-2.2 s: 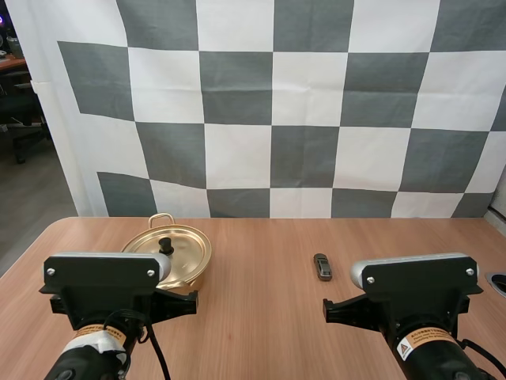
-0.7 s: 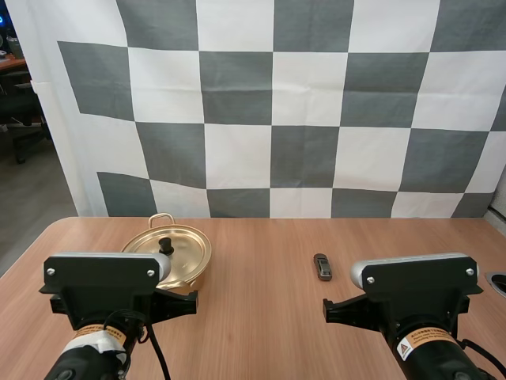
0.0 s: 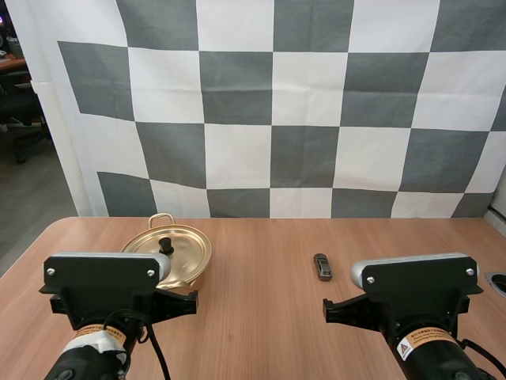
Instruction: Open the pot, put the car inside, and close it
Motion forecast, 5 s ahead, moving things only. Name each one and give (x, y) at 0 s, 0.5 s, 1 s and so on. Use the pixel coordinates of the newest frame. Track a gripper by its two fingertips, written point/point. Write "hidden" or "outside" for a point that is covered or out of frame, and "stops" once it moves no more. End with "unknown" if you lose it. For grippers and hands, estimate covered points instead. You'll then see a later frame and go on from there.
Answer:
robot's left gripper: (147, 267)/(147, 267) (147, 267)/(147, 267) (147, 267)/(147, 267) (147, 266)/(147, 266) (132, 206)/(132, 206) (109, 77)/(109, 77) (130, 69)/(130, 69) (125, 57)/(125, 57) (119, 113)/(147, 122) (108, 109)/(158, 126) (98, 134)/(142, 158)
robot's right gripper: (372, 271)/(373, 271) (372, 271)/(373, 271) (372, 271)/(372, 271) (377, 245)/(377, 245) (394, 162)/(394, 161) (390, 84)/(390, 84) (367, 79)/(367, 78) (366, 103)/(366, 103) (371, 132)/(371, 132) stops

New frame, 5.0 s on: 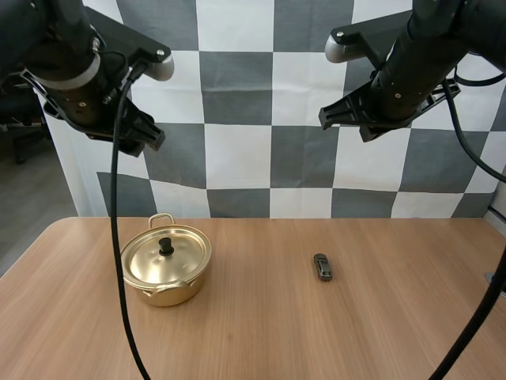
gold pot lid with black knob: (164, 256) (164, 256) (164, 256) (164, 256) (164, 256) (163, 256) (162, 256) (160, 242) (154, 197) (144, 145) (137, 116)
robot's left gripper: (98, 134)/(142, 158) (138, 207)/(177, 220) (147, 224)/(182, 235) (151, 234)/(185, 244) (154, 239)/(187, 250) (156, 237)/(186, 247) (159, 239)/(173, 243) (159, 235)/(173, 239) (146, 173)/(162, 178) (135, 113)/(155, 118) (122, 94)/(144, 100)
robot's right gripper: (370, 133)/(370, 132) (363, 133)/(363, 133) (363, 133)/(363, 133) (363, 133)/(363, 133) (363, 133)/(363, 133) (368, 125)/(368, 125) (368, 124)/(369, 124) (368, 124)/(369, 124) (369, 124)/(370, 124) (348, 190)/(348, 190) (339, 245)/(341, 244)

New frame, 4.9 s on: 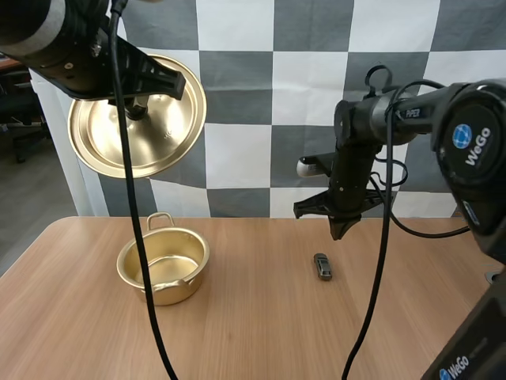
gold pot lid with black knob: (137, 116) (137, 117) (136, 118) (135, 118) (135, 118) (135, 117) (131, 111) (109, 91) (79, 79) stops
dark gray toy car: (323, 267) (323, 267) (323, 267) (323, 267) (323, 267) (319, 269) (308, 262) (272, 225) (224, 234) (192, 239) (182, 241)
robot's left gripper: (122, 94)/(144, 100) (122, 94)/(144, 100) (122, 94)/(144, 100) (121, 94)/(144, 101) (121, 94)/(143, 101) (121, 94)/(143, 101) (115, 88)/(139, 95) (76, 60)/(107, 68) (44, 50)/(78, 61) (35, 45)/(72, 56) (39, 45)/(75, 56)
robot's right gripper: (337, 238)/(337, 238) (329, 253)/(361, 241) (315, 251)/(347, 241) (300, 264)/(331, 257) (308, 266)/(339, 259) (316, 283)/(331, 278) (298, 262)/(311, 259) (268, 222)/(278, 216) (216, 251)/(224, 244) (185, 244)/(193, 237) (169, 248)/(177, 240)

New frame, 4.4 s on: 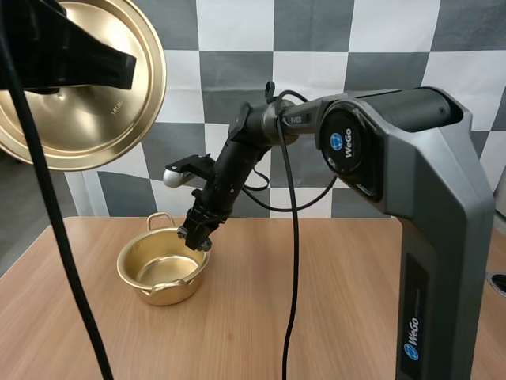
gold pot lid with black knob: (74, 79) (76, 79) (79, 79) (81, 79) (81, 79) (80, 79) (80, 79) (76, 82) (80, 110) (142, 201) (150, 216)
dark gray toy car: (195, 238) (184, 241) (173, 244) (163, 246) (164, 250) (159, 253) (162, 268) (162, 268) (162, 268) (162, 268) hidden
robot's left gripper: (35, 45)/(72, 56) (35, 45)/(72, 56) (43, 45)/(79, 56) (43, 45)/(79, 56) (43, 45)/(79, 56) (43, 45)/(79, 56) (43, 45)/(79, 56) (41, 44)/(77, 56) (65, 98)/(93, 108) (137, 183)/(154, 188) (149, 209)/(164, 213)
robot's right gripper: (190, 246)/(198, 238) (171, 249)/(180, 242) (167, 249)/(176, 243) (159, 253)/(169, 248) (159, 257)/(170, 251) (153, 259)/(168, 253) (147, 254)/(173, 243) (147, 222)/(173, 209) (259, 124)/(287, 112) (345, 19)/(391, 8) (356, 1)/outside

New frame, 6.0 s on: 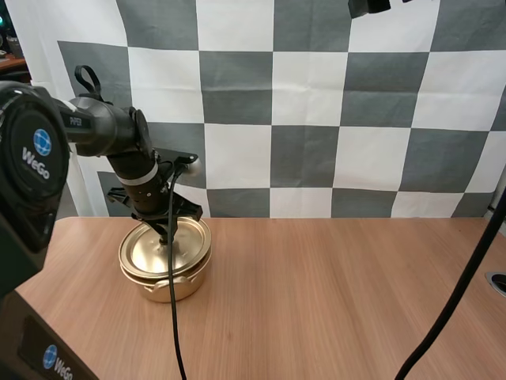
robot's left gripper: (162, 229)/(175, 232) (161, 228)/(175, 231) (156, 231)/(179, 237) (151, 230)/(184, 239) (141, 220)/(175, 231) (146, 175)/(149, 176) (119, 111)/(120, 111) (76, 73)/(76, 73) (83, 114)/(83, 114) (126, 195)/(126, 195) (149, 271)/(149, 271)
robot's right gripper: (358, 3)/outside (362, 5)/outside (362, 5)/outside (362, 5)/outside (362, 5)/outside (362, 5)/outside outside (355, 43)/(355, 43) (374, 124)/(374, 124) (352, 142)/(352, 141) (358, 195)/(358, 195)

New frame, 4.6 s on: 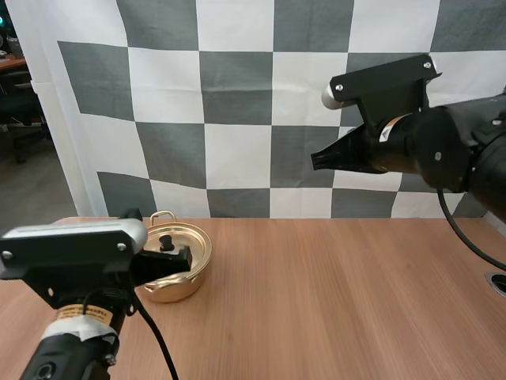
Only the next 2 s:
robot's left gripper: (135, 218)/(135, 218) (148, 271)/(148, 271) stops
robot's right gripper: (354, 147)/(354, 147) (356, 199)/(356, 199) (365, 237)/(365, 237) (376, 250)/(376, 250) (376, 270)/(376, 270)

